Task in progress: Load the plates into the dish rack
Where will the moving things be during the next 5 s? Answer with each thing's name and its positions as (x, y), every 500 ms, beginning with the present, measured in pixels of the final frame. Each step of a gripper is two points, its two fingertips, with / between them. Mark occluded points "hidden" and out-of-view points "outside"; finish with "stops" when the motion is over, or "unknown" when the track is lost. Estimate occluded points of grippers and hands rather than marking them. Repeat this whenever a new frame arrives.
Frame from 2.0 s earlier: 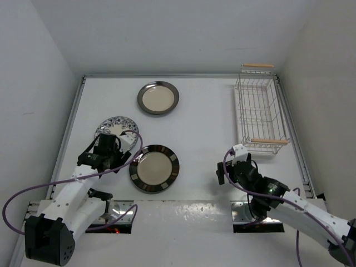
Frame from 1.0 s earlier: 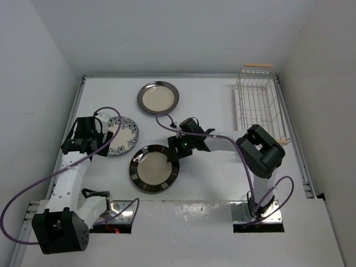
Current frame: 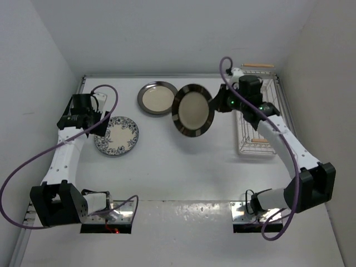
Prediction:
dark striped-rim plate: (193, 110) (262, 79) (271, 102) (273, 113) (274, 117) (277, 118) stops
blue floral plate: (116, 136) (116, 136) (116, 136) (116, 136) (116, 136) (117, 136) (124, 132) (125, 132) (127, 133) (141, 144) (143, 145)
robot's left gripper: (82, 125)/(101, 131) (90, 118)/(107, 125) (93, 119)/(109, 126) (93, 118)/(110, 126) (94, 121)/(112, 129) (80, 142)/(97, 143) (94, 141)/(104, 141) (93, 132)/(104, 132) (110, 135)/(111, 135) (130, 129)/(130, 129) (140, 133)/(140, 133)
robot's right gripper: (210, 104)/(210, 104) (279, 72)/(280, 72) (282, 99)/(282, 99) (285, 99)/(285, 99) (281, 106)/(289, 105) (270, 103)/(294, 99) (253, 95)/(277, 88) (240, 105)/(262, 95) (229, 111)/(250, 98) (182, 142)/(195, 131) (160, 142)/(163, 140)

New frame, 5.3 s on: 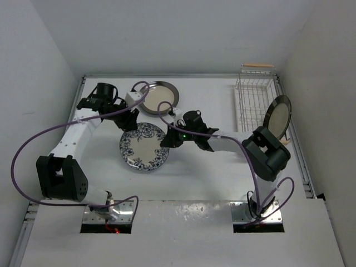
blue floral plate: (145, 146) (180, 99) hidden hidden (264, 116) (263, 117) (261, 117) (262, 118) (262, 118) hidden (262, 118)
cream plate with metallic rim: (158, 98) (158, 98) (158, 98) (158, 98) (158, 98) (158, 98) (158, 98) (158, 98) (158, 98) (160, 98) (166, 114)
robot's left gripper: (134, 124)/(138, 128) (103, 104)/(118, 110) (101, 109)/(116, 115) (101, 110)/(116, 115) (100, 111)/(115, 116) (100, 111)/(115, 116) (100, 112)/(115, 117) (103, 114)/(118, 119) (132, 101)/(144, 103) (141, 104)/(148, 104) (152, 110)/(152, 110)
robot's right gripper: (161, 143)/(162, 142) (214, 89)/(215, 89) (280, 97)/(281, 97) (274, 122)/(276, 123) (275, 122)/(276, 123) (277, 115)/(279, 115) (271, 123)/(273, 123) (259, 117)/(280, 118) (247, 102)/(271, 100) (242, 110)/(265, 107) (222, 113)/(243, 105)

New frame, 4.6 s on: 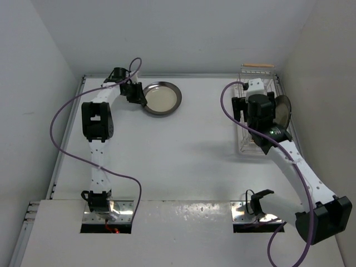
cream plate with metallic rim: (161, 98) (168, 118) (173, 129) (179, 137) (205, 126) (241, 117) (254, 116) (252, 119) stops
robot's left gripper: (144, 104)/(147, 103) (152, 114)/(152, 114) (165, 115)/(165, 115) (170, 119)/(170, 119) (140, 88)/(151, 94) (126, 91)/(137, 96) (126, 93)/(138, 98) (125, 94)/(137, 98) (124, 93)/(136, 98) (115, 107)/(128, 112) (105, 141)/(117, 148)
robot's right gripper: (241, 109)/(264, 106) (210, 117)/(229, 109) (185, 126)/(199, 122) (187, 132)/(188, 132) (221, 110)/(222, 110) (270, 89)/(271, 89) (269, 108)/(270, 108) (260, 112)/(261, 112) (254, 109)/(266, 108) (246, 109)/(272, 104) (232, 153)/(251, 152)

